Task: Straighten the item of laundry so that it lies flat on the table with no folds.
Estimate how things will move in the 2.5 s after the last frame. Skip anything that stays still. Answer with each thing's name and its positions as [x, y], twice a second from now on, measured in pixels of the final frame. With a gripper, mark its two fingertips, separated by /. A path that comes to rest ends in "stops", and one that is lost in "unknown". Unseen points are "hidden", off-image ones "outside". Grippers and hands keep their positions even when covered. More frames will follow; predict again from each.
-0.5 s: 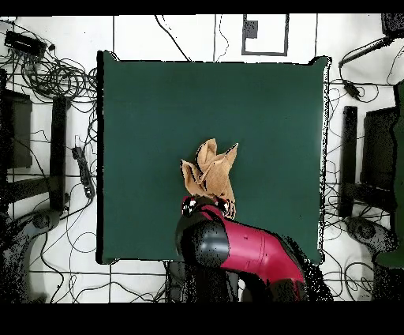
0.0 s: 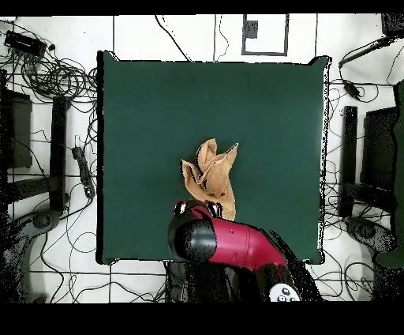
gripper: [193, 202]/[207, 203] [190, 205]/[203, 205] [189, 204]/[203, 204] [186, 204]/[199, 205] [184, 209]/[196, 209] [182, 204]/[194, 204]

